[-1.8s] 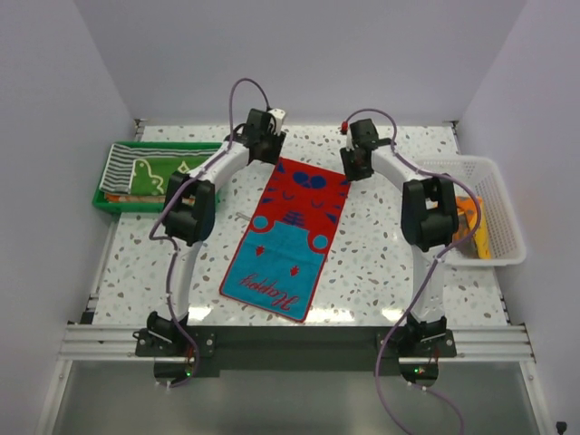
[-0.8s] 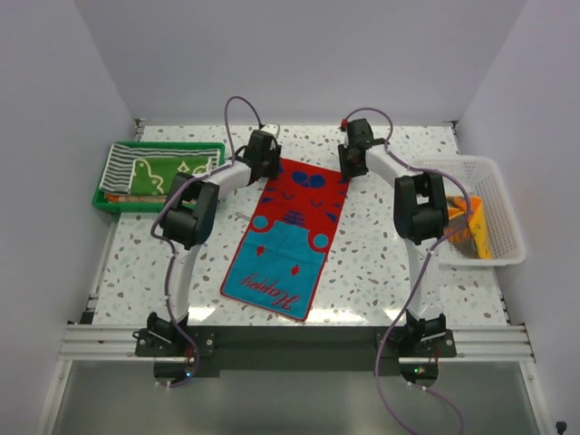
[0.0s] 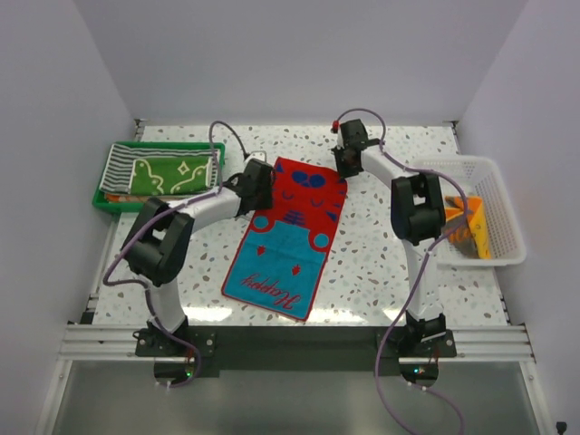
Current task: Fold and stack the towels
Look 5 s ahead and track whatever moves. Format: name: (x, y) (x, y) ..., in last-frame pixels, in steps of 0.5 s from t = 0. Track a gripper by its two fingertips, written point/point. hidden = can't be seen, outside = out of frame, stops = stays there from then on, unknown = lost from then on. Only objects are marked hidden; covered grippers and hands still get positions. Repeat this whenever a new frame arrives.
red and blue tiger towel: (288, 239) (288, 239) (293, 246) (295, 250) (295, 251) (295, 252) (295, 252) (295, 252) (296, 251) (296, 243) (299, 234)
robot's left gripper: (253, 202)/(267, 202) (253, 238)/(264, 238) (260, 257)/(270, 255) (254, 250)/(277, 246) (249, 186)/(271, 186) (265, 171)/(277, 172) (266, 169)/(277, 171) (268, 172)/(278, 174) (274, 176)/(274, 176) (264, 173)/(264, 173) (259, 142)/(259, 142)
robot's right gripper: (341, 177)/(341, 177) (339, 178)/(339, 178) (338, 178)/(338, 178) (335, 180)/(335, 180) (333, 185)/(333, 185) (331, 189)/(331, 189) (330, 192)/(330, 192) (330, 192)/(330, 192) (330, 191)/(330, 191) (332, 164)/(332, 164) (334, 147)/(334, 147)

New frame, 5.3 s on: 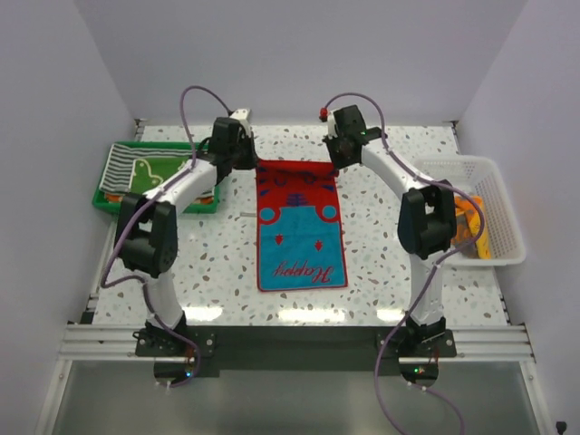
red and blue tiger towel: (300, 228) (301, 240) (302, 246) (302, 247) (301, 249) (301, 251) (301, 251) (301, 252) (298, 241) stops
robot's left gripper: (258, 161)/(258, 161) (260, 207)/(260, 207) (261, 241)/(261, 241) (257, 236)/(257, 236) (258, 262)/(258, 262) (259, 260)/(259, 260) (261, 263)/(261, 263) (261, 275)/(261, 275) (257, 257)/(257, 257) (257, 239)/(257, 239) (254, 250)/(254, 250)
robot's right gripper: (337, 165)/(337, 165) (346, 199)/(346, 199) (346, 239)/(346, 239) (343, 233)/(343, 233) (343, 256)/(343, 256) (343, 252)/(343, 252) (347, 252)/(347, 252) (344, 262)/(344, 262) (340, 258)/(340, 258) (341, 243)/(341, 243) (341, 252)/(341, 252)

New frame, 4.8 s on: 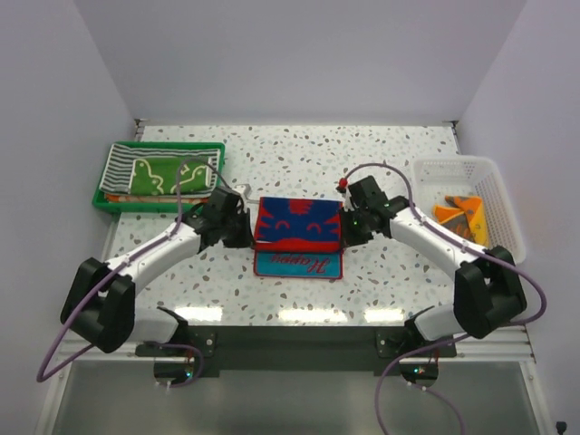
robot's left gripper: (254, 243)/(254, 243) (256, 261)/(256, 261) (250, 266)/(258, 267) (247, 272)/(260, 271) (256, 282)/(270, 281) (259, 282)/(268, 282) (258, 282)/(264, 281) (253, 274)/(265, 272) (259, 272)/(266, 271) (267, 268)/(267, 268) (267, 268)/(267, 268)
robot's right gripper: (341, 245)/(341, 245) (340, 260)/(340, 260) (343, 261)/(348, 260) (345, 264)/(352, 263) (342, 265)/(350, 263) (344, 271)/(352, 271) (344, 274)/(351, 274) (344, 267)/(351, 268) stops

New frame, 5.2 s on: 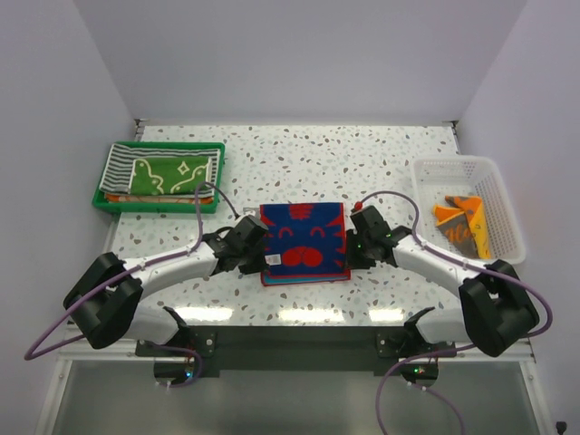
red and blue tiger towel: (304, 244) (304, 244) (304, 244) (304, 243) (302, 249) (303, 249) (303, 248) (305, 253) stops
robot's left gripper: (267, 268)/(267, 268) (267, 268)/(267, 268) (267, 268)/(267, 268) (265, 266)/(265, 266) (260, 285)/(260, 285) (263, 288)/(263, 288) (267, 275)/(267, 275) (269, 295)/(269, 295) (260, 296)/(279, 297) (254, 240)/(269, 238) (257, 227)/(262, 227)
robot's right gripper: (342, 266)/(346, 266) (344, 269)/(350, 269) (343, 269)/(344, 269) (343, 257)/(343, 257) (348, 266)/(348, 266) (348, 275)/(348, 275) (351, 268)/(351, 268) (353, 277)/(353, 277) (350, 274)/(363, 273) (332, 225)/(337, 224) (328, 212)/(330, 212)

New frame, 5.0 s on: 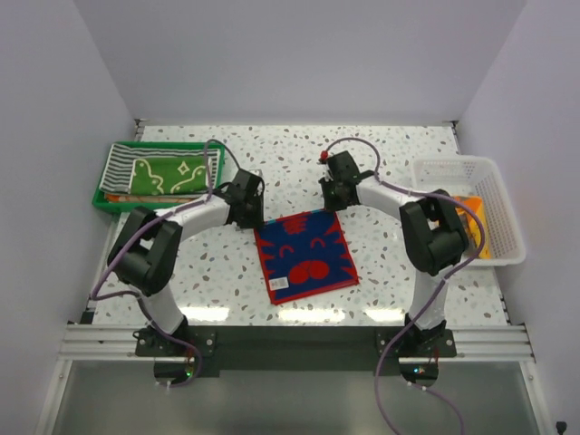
red and blue tiger towel: (306, 256) (307, 254) (307, 254) (307, 254) (307, 254) (307, 254) (308, 251) (309, 244) (310, 238) (311, 249) (312, 255)
robot's left gripper: (258, 226)/(264, 226) (255, 214)/(269, 216) (253, 198)/(270, 211) (264, 203)/(275, 216) (266, 205)/(274, 216) (266, 211)/(273, 220) (269, 217)/(269, 217) (269, 214)/(269, 214) (266, 202)/(266, 202) (270, 238)/(270, 238) (271, 255)/(271, 255)
robot's right gripper: (326, 210)/(328, 210) (337, 214)/(340, 213) (334, 201)/(341, 195) (334, 214)/(338, 209) (337, 214)/(337, 214) (337, 214)/(337, 214) (338, 213)/(338, 213) (339, 203)/(339, 203) (344, 195)/(344, 195) (350, 231)/(350, 231) (351, 241)/(351, 241)

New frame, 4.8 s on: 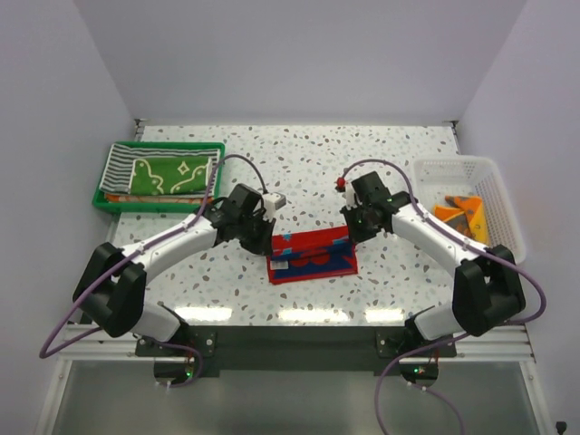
robot's left gripper: (271, 253)/(271, 253) (270, 264)/(270, 264) (271, 272)/(271, 272) (262, 282)/(271, 285) (271, 267)/(284, 272) (277, 296)/(284, 299) (270, 273)/(275, 274) (261, 259)/(276, 258) (263, 261)/(275, 260) (271, 254)/(274, 254) (276, 246)/(277, 246)
robot's right gripper: (352, 240)/(352, 240) (349, 245)/(349, 245) (349, 255)/(349, 255) (347, 263)/(354, 262) (344, 254)/(349, 254) (335, 269)/(341, 269) (333, 264)/(342, 266) (334, 238)/(347, 238) (337, 244)/(349, 244) (340, 255)/(353, 256) (343, 258)/(356, 259)

